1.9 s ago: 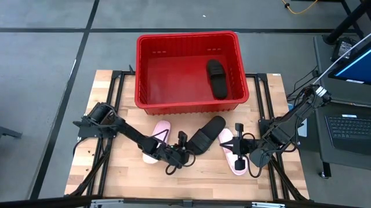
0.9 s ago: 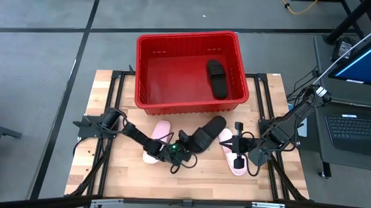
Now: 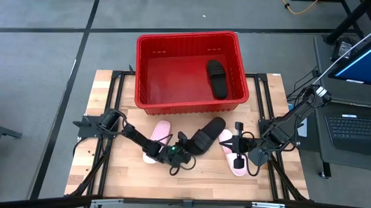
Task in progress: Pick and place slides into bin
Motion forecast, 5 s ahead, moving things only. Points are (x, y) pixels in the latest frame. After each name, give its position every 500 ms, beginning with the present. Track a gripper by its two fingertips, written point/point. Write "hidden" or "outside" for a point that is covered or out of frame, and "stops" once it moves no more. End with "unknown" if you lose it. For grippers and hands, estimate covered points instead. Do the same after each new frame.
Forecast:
black slide sandal: (206, 136) (202, 134) (198, 132) (197, 123) (194, 116) (194, 120) (194, 124) (194, 126) (194, 126) (195, 126) (195, 123)
robot's left gripper: (195, 141)/(195, 141) (192, 141)/(192, 141) (186, 133)/(186, 133) (183, 122)/(183, 122) (178, 115)/(179, 115) (180, 116)/(180, 116) (179, 117)/(179, 118) (179, 119)/(179, 119) (179, 121)/(179, 121) (180, 117)/(180, 117) (180, 115)/(180, 115)
robot's right gripper: (220, 144)/(220, 144) (220, 144)/(220, 144) (215, 137)/(216, 137) (214, 116)/(214, 116) (215, 107)/(215, 107) (207, 111)/(207, 110) (206, 109)/(205, 107) (202, 118)/(199, 112) (195, 122)/(193, 117) (197, 128)/(194, 123) (194, 123)/(194, 122)

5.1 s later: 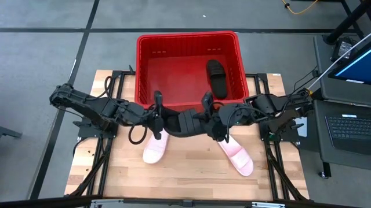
black slide sandal: (195, 122) (199, 106) (197, 81) (196, 66) (197, 69) (198, 72) (198, 74) (200, 75) (201, 77) stops
robot's left gripper: (180, 112)/(180, 113) (172, 95)/(173, 98) (160, 88)/(160, 90) (155, 86)/(155, 88) stops
robot's right gripper: (194, 119)/(194, 118) (199, 100)/(199, 99) (197, 73)/(197, 72) (197, 57)/(198, 56) (198, 58)/(199, 57) (197, 62)/(197, 62) (202, 65)/(202, 64) (202, 66)/(203, 65) (204, 68)/(204, 68) (204, 71)/(205, 70) (203, 72)/(204, 69)

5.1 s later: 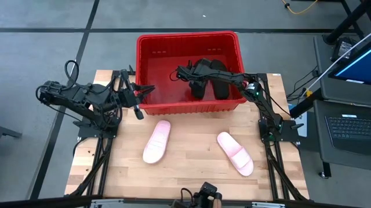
robot's left gripper: (155, 86)/(155, 87) (155, 87)/(155, 88) (155, 88)/(155, 89) (155, 88)/(155, 89) (155, 90)/(155, 91) (150, 94)/(150, 95) (150, 106)/(150, 106) (151, 119)/(151, 119) (149, 129)/(149, 129) (158, 136)/(158, 137) (159, 151)/(159, 151)
robot's right gripper: (203, 72)/(204, 69) (202, 72)/(203, 69) (201, 74)/(204, 69) (199, 74)/(201, 67) (202, 72)/(204, 65) (205, 71)/(205, 70) (201, 79)/(202, 78) (193, 99)/(193, 99) (194, 111)/(194, 110) (197, 118)/(197, 117) (202, 125)/(202, 125)

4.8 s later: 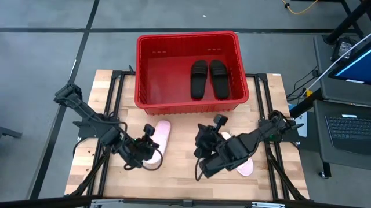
robot's left gripper: (159, 146)/(159, 147) (154, 155)/(154, 155) (152, 172)/(152, 172) (152, 182)/(152, 182) (153, 181)/(153, 183) (153, 177)/(154, 185) (155, 178)/(154, 187) (158, 176)/(157, 185) (166, 170)/(163, 178) (158, 168)/(156, 175) (154, 165)/(153, 172)
robot's right gripper: (199, 124)/(199, 123) (208, 126)/(208, 126) (219, 119)/(219, 119) (222, 118)/(223, 117) (222, 119)/(222, 118) (219, 122)/(219, 121) stops

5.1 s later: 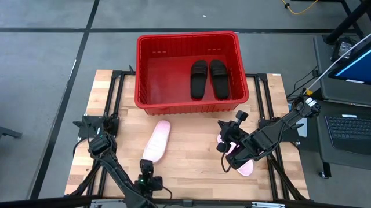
robot's left gripper: (152, 164)/(152, 172) (152, 163)/(152, 170) (146, 156)/(148, 164) (147, 155)/(146, 163) (148, 162)/(146, 170) (152, 163)/(149, 169) (152, 162)/(150, 168) (153, 160)/(151, 165) (152, 157)/(150, 162) (155, 156)/(154, 159) (156, 160)/(156, 161)

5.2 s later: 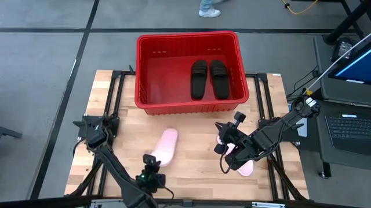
pink slide sandal: (165, 148) (176, 165) (182, 153) (184, 131) (182, 107) (180, 94) (177, 93) (175, 92) (177, 88) (183, 81) (189, 74)
robot's left gripper: (160, 162)/(160, 163) (172, 159)/(172, 161) (176, 147)/(176, 149) (172, 125)/(172, 126) (168, 98)/(168, 100) (163, 82)/(163, 84) (162, 81)/(162, 83) (161, 79)/(161, 80) (159, 66)/(159, 72) (155, 56)/(156, 62) (174, 64)/(175, 71)
robot's right gripper: (215, 124)/(216, 123) (214, 127)/(214, 126) (216, 128)/(216, 128) (215, 127)/(215, 125) (205, 118)/(205, 117) (190, 112)/(190, 109) (185, 99)/(184, 94) (184, 95)/(184, 93) (189, 86)/(189, 86) (198, 74)/(198, 74) (201, 62)/(201, 62)

